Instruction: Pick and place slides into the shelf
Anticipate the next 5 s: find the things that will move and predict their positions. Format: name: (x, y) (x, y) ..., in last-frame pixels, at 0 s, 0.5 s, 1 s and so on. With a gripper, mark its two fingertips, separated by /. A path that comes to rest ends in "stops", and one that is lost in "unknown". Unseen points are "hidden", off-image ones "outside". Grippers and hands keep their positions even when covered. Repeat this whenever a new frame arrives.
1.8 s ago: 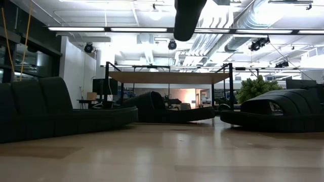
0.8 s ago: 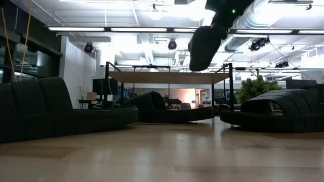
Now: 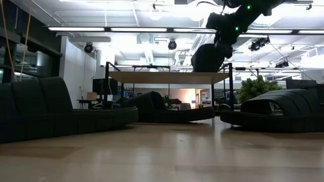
black slide sandal: (208, 60) (209, 62) (212, 65) stops
robot's right gripper: (209, 53)/(209, 53) (211, 58)/(211, 58) (213, 61)/(214, 60) (215, 63)/(215, 60) (214, 64)/(215, 59) (213, 63)/(215, 57) (211, 55)/(214, 49) (203, 40)/(207, 37) (197, 28)/(200, 30) (188, 42)/(190, 41) (184, 59)/(185, 53)

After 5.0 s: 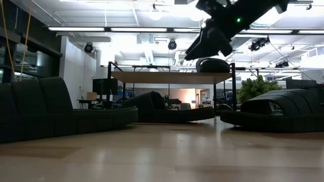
black slide sandal: (162, 109) (162, 109) (162, 109) (162, 109) (162, 109) (162, 109) (160, 109) (151, 109) (148, 108) (148, 108) (153, 105)
robot's right gripper: (184, 59)/(185, 53) (177, 70)/(177, 62) (168, 87)/(167, 78) (160, 90)/(160, 80) (160, 90)/(160, 80) (157, 99)/(157, 89) (148, 94)/(149, 84) (140, 104)/(142, 95) (140, 100)/(141, 97) (141, 98)/(141, 98) (143, 96)/(143, 96)

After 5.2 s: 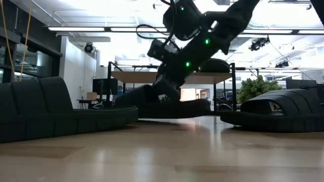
black slide sandal: (156, 103) (149, 80) (149, 52) (152, 26) (157, 18) (159, 0) (164, 0) (169, 0) (163, 0) (159, 0) (165, 0)
robot's left gripper: outside outside (99, 0)/outside (88, 6)/outside (93, 13)/(73, 9) (96, 9)/(77, 5) outside outside outside outside outside
robot's right gripper: (146, 93)/(146, 93) (142, 76)/(142, 76) (138, 40)/(138, 40) (144, 27)/(144, 27) (146, 21)/(146, 21) outside outside outside outside outside outside

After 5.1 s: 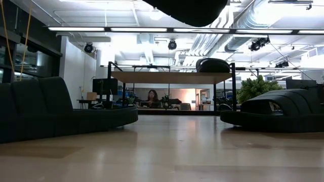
black slide sandal: (166, 0) (167, 0) (167, 0) (157, 1) (139, 13) (128, 9) (130, 10) (132, 10) (133, 11) (133, 12) (135, 13)
robot's left gripper: outside outside outside outside outside outside outside outside outside/(122, 3) outside/(123, 2) outside
robot's right gripper: outside outside outside outside (161, 5)/(164, 11) outside/(177, 3) outside outside outside outside outside

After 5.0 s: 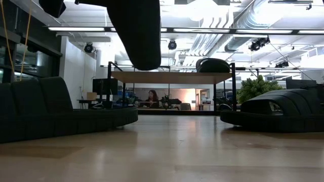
black slide sandal: (135, 13) (131, 15) (127, 16) (127, 17) (129, 17) (133, 19) (140, 20) (158, 13) (170, 21) (174, 31) (175, 44)
robot's left gripper: outside outside outside outside outside outside outside outside outside outside (118, 9)/(114, 9)
robot's right gripper: outside (147, 5)/(153, 3) (143, 18)/(149, 14) (142, 14)/(143, 14) (145, 14)/(146, 14) (147, 13)/(147, 13) (151, 11)/(151, 11) outside (181, 1)/(181, 1) (182, 14)/(182, 14) (182, 28)/(182, 28)

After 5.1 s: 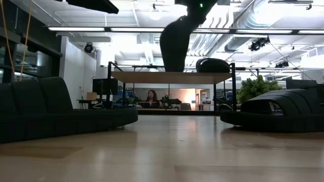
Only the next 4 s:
black slide sandal: (175, 47) (181, 55) (186, 59) (186, 61) (186, 63) (186, 65) stops
robot's right gripper: (182, 32)/(182, 32) (189, 42)/(189, 42) (194, 47)/(194, 47) (193, 52)/(193, 52) (194, 54)/(194, 54) (194, 59)/(196, 55) (193, 59)/(197, 53) (191, 49)/(195, 45) (188, 40)/(193, 38)

